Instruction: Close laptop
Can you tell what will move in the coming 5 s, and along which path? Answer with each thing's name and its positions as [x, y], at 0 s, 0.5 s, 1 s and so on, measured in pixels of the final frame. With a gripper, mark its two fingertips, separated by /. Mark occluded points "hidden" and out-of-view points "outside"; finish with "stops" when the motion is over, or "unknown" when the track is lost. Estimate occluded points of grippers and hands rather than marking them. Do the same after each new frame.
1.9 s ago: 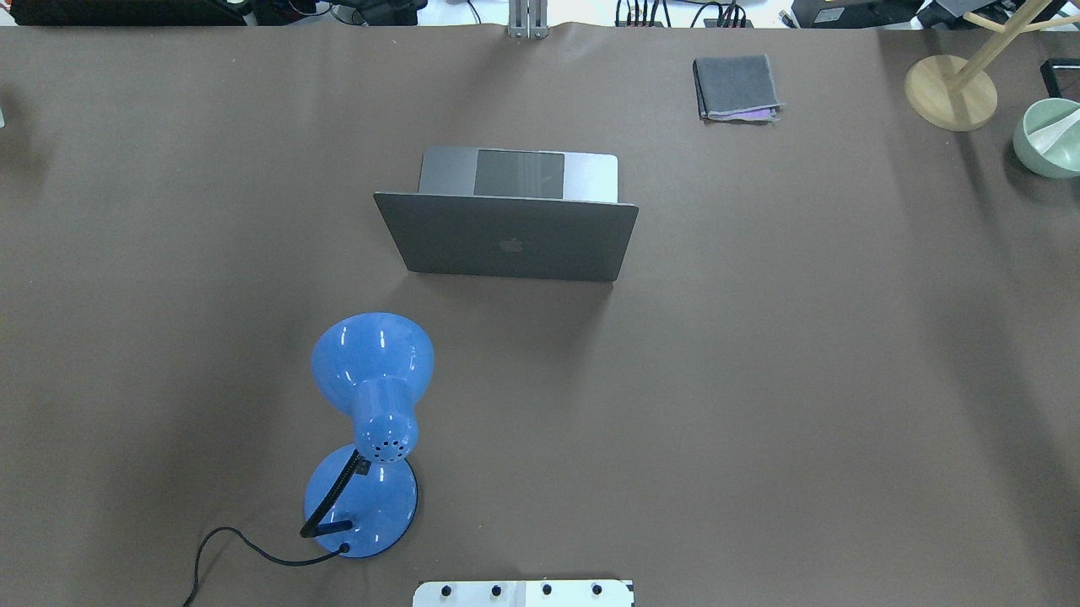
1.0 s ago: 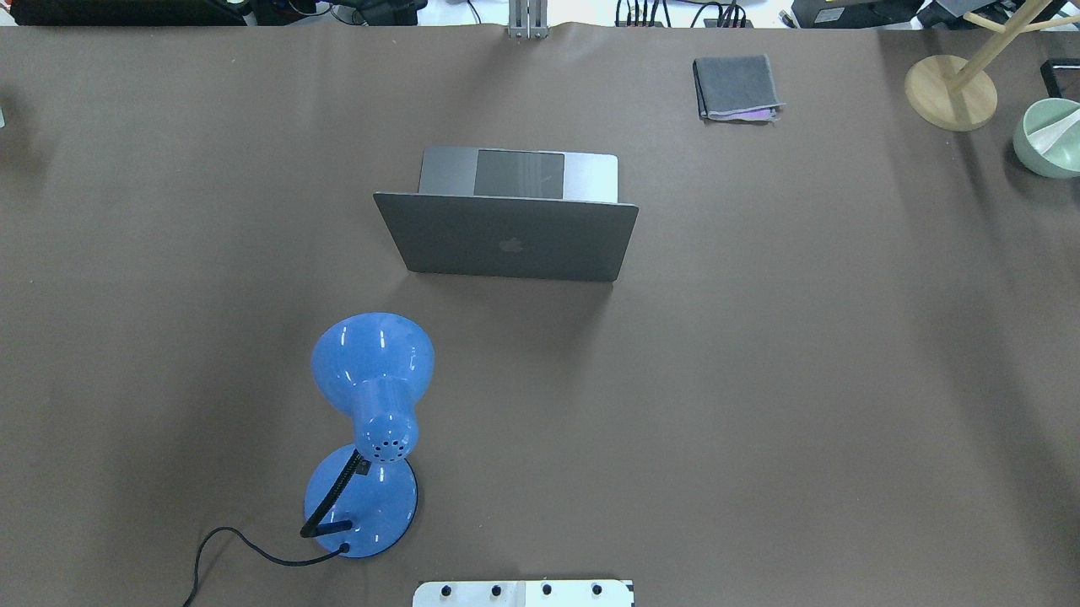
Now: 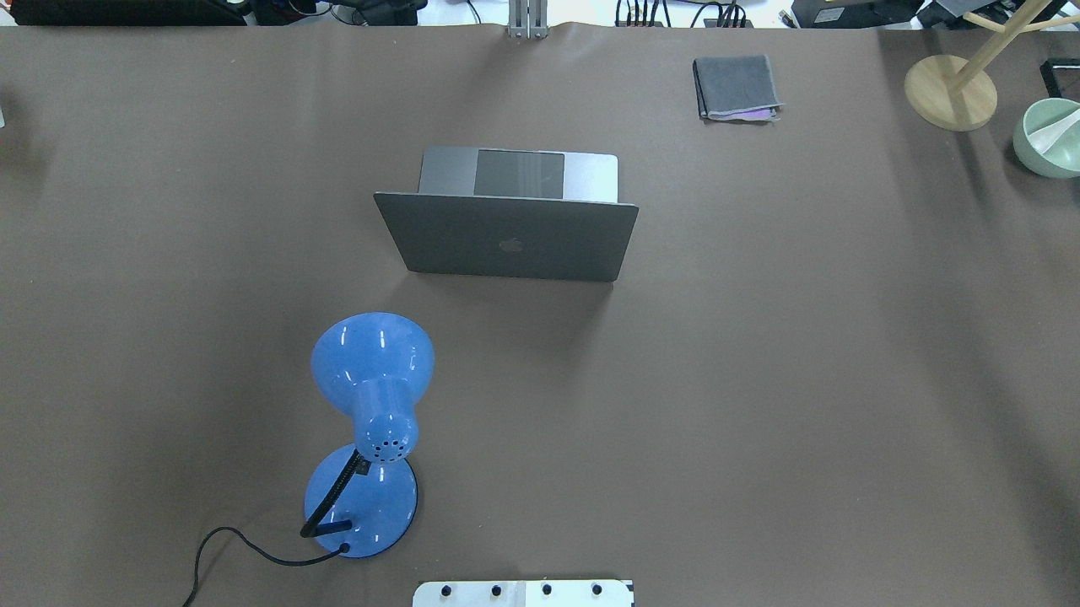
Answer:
robot's left gripper: outside outside outside outside outside outside/[16, 116] [104, 117]/[150, 121] [178, 122]/[232, 120] [253, 141]/[314, 137] [301, 183]/[374, 185] [329, 210]/[402, 214]
robot's right gripper: outside outside outside outside outside [1061, 214]/outside [900, 203]/[974, 213] [787, 204]/[865, 219] [727, 218]/[806, 236] [682, 223]/[759, 246] [640, 234]/[708, 259]

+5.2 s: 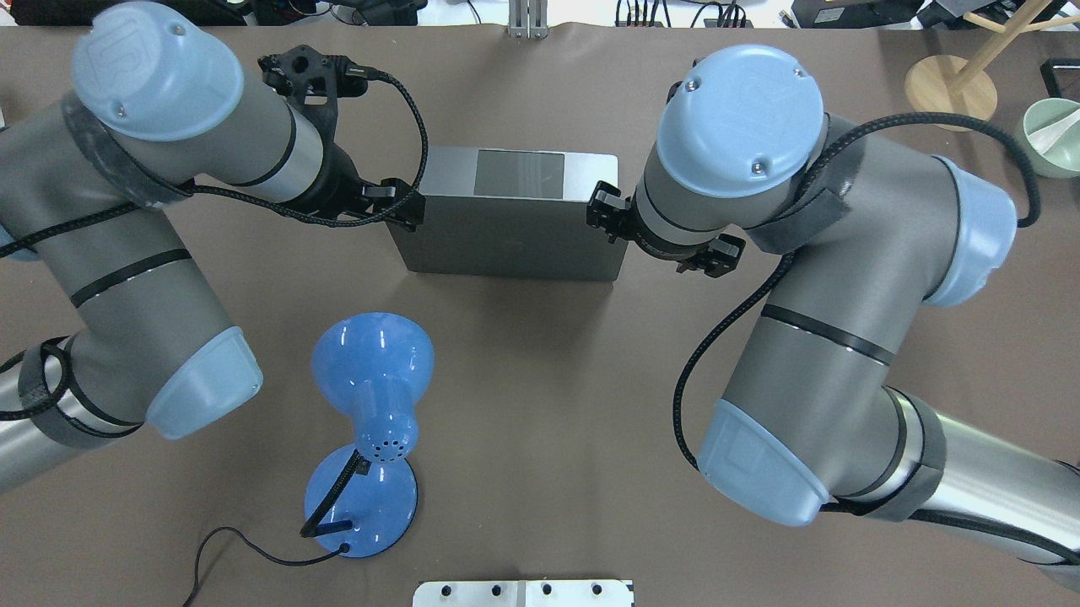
robot's left gripper: [337, 217]/[409, 222] [361, 232]/[429, 239] [394, 237]/[416, 239] [412, 235]/[412, 235] [419, 229]/[419, 229] [417, 198]/[417, 198] [422, 164]/[422, 164] [424, 155]/[424, 155] [427, 146]/[427, 146] [424, 139]/[424, 139] [425, 132]/[425, 132]
robot's right gripper: [619, 237]/[682, 263] [591, 238]/[640, 259] [606, 251]/[609, 252] [600, 247]/[600, 247] [599, 226]/[599, 226] [601, 209]/[601, 209] [601, 195]/[601, 195] [600, 167]/[600, 167] [596, 135]/[596, 135] [586, 129]/[586, 129] [584, 130]/[584, 130]

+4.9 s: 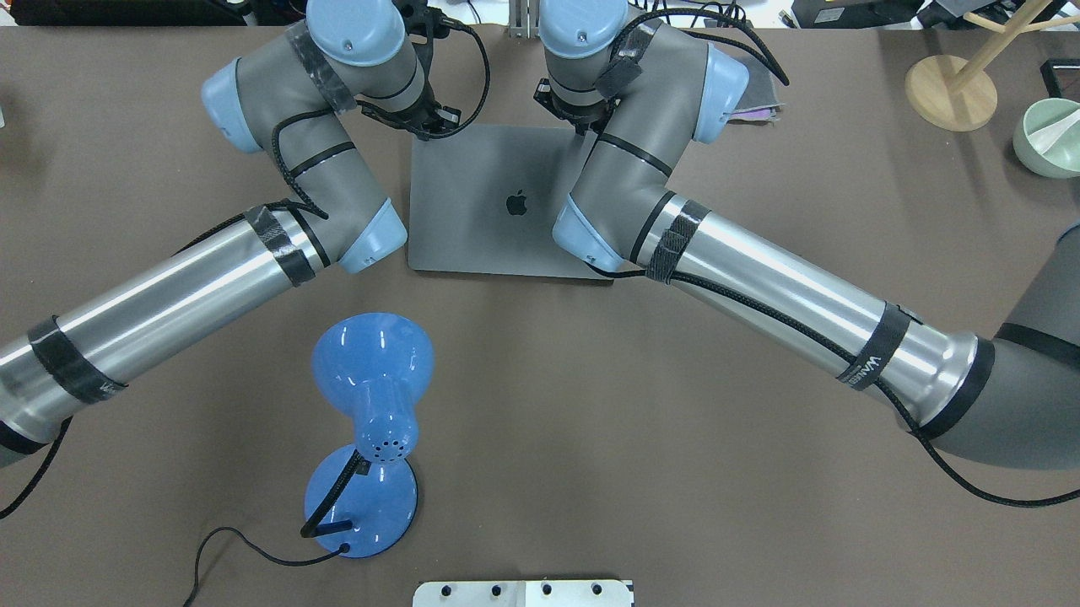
robot's left gripper: [425, 133]/[425, 133] [421, 133]/[421, 133] [418, 140]/[418, 140] [424, 150]/[424, 150] [431, 143]/[431, 143] [433, 115]/[438, 117] [341, 96]/[393, 104] [157, 81]/[231, 103] outside outside outside
robot's right gripper: [584, 130]/[584, 130] [583, 132]/[583, 132] [586, 142]/[586, 142] [586, 145]/[586, 145] [580, 128]/[580, 128] [590, 112]/[600, 115] [666, 115]/[724, 126] [832, 151]/[906, 154] [1070, 217]/outside outside outside

